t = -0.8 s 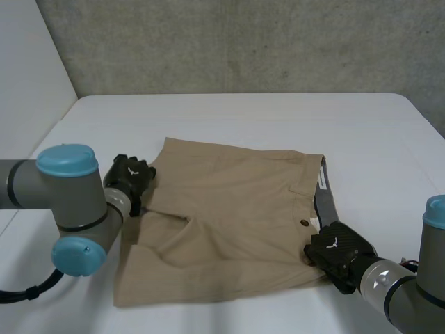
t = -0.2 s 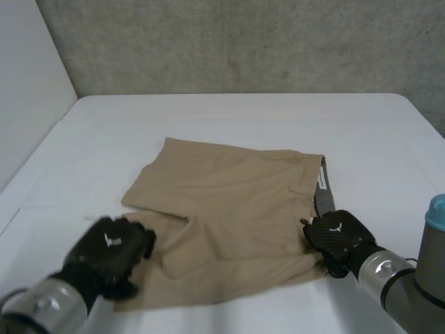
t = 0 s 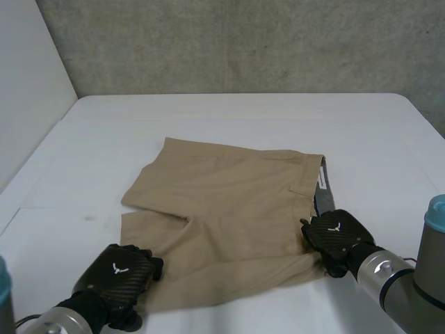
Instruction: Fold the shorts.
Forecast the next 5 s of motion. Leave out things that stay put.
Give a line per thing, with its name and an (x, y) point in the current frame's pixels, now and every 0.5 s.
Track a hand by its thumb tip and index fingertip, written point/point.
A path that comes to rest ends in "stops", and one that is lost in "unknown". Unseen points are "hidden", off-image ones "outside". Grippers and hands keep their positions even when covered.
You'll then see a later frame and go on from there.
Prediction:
khaki shorts: (224, 221) (224, 221) (229, 217) (232, 209) (233, 196) (233, 193) (238, 194) (253, 199) (272, 209) (258, 217) (255, 216)
left black robot hand: (140, 317)/(160, 269) (145, 289)/(158, 255) (122, 263)/(134, 232) (129, 211)/(138, 184) (167, 150)/(176, 118) (175, 161)/(185, 105) (168, 199)/(175, 129) (162, 212)/(170, 145) (163, 206)/(172, 139) (194, 204)/(204, 138) (225, 214)/(234, 151)
right black robot hand: (326, 263)/(305, 228) (326, 263)/(305, 228) (341, 260)/(318, 232) (342, 229)/(320, 205) (327, 169)/(309, 137) (326, 180)/(307, 131) (338, 223)/(322, 177) (341, 203)/(330, 177) (269, 195)/(243, 166) (264, 214)/(231, 159) (291, 204)/(268, 148)

